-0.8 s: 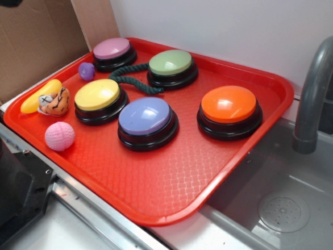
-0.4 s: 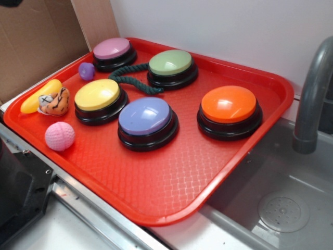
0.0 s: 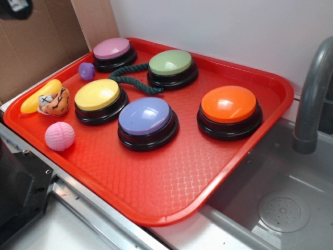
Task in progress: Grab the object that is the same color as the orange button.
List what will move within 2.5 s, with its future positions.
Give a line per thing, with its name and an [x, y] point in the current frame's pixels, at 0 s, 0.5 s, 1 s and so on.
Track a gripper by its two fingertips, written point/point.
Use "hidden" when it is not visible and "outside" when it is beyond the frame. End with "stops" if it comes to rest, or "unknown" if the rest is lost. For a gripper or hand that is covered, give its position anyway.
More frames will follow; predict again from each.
robot's right gripper: outside/[26, 16] [16, 44]/[56, 33] [19, 78]/[59, 60] [27, 98]/[62, 79] [36, 112]/[67, 91] [46, 115]/[73, 97]

